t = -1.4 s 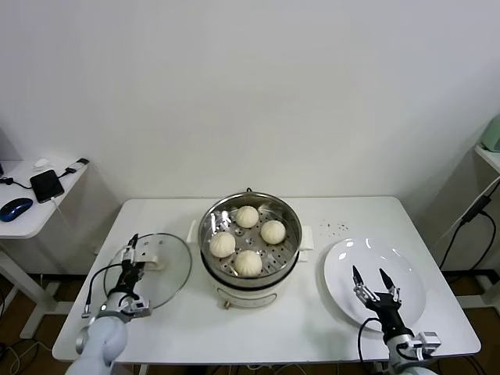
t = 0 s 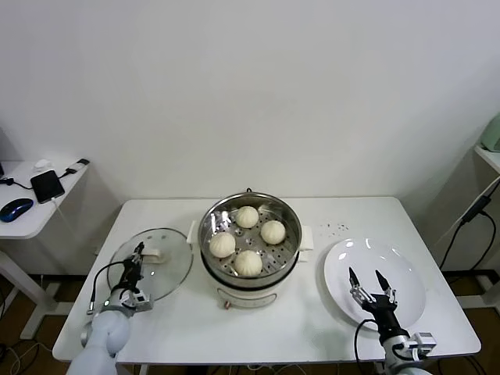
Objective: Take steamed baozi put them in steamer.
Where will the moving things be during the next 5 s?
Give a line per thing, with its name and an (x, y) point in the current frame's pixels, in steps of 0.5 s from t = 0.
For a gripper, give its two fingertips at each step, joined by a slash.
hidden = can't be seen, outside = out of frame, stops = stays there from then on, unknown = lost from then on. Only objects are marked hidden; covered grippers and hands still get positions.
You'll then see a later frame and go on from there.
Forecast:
glass lid with white handle: (150, 265) (136, 259) (122, 252) (142, 242) (186, 230) (243, 223) (258, 227) (257, 231) (255, 234) stops
robot's left gripper: (141, 246)/(142, 248) (135, 248)/(136, 250) (114, 235)/(116, 237) (98, 219)/(101, 221) (158, 204)/(160, 206) (225, 191)/(227, 194) (240, 197)/(241, 200) (245, 202)/(245, 204) (245, 204)/(245, 206) (241, 203)/(242, 206) (241, 206)/(241, 209)

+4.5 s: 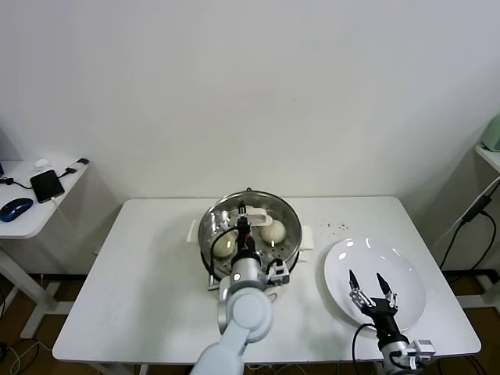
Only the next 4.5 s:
robot's left gripper: (241, 203)/(242, 206) (241, 206)/(241, 209) (242, 205)/(243, 208) (241, 203)/(242, 205) (241, 205)/(241, 207) (241, 206)/(242, 209) (244, 203)/(246, 215) (239, 203)/(246, 226) (206, 208)/(220, 231) (150, 229)/(182, 243)
robot's right gripper: (379, 276)/(352, 272) (379, 276)/(352, 272) (378, 277)/(351, 272) (378, 278)/(351, 273) (377, 277)/(350, 273) (376, 278)/(349, 274) (376, 278)/(349, 274) (375, 277)/(348, 273) (369, 277)/(342, 275) (362, 281)/(333, 282)

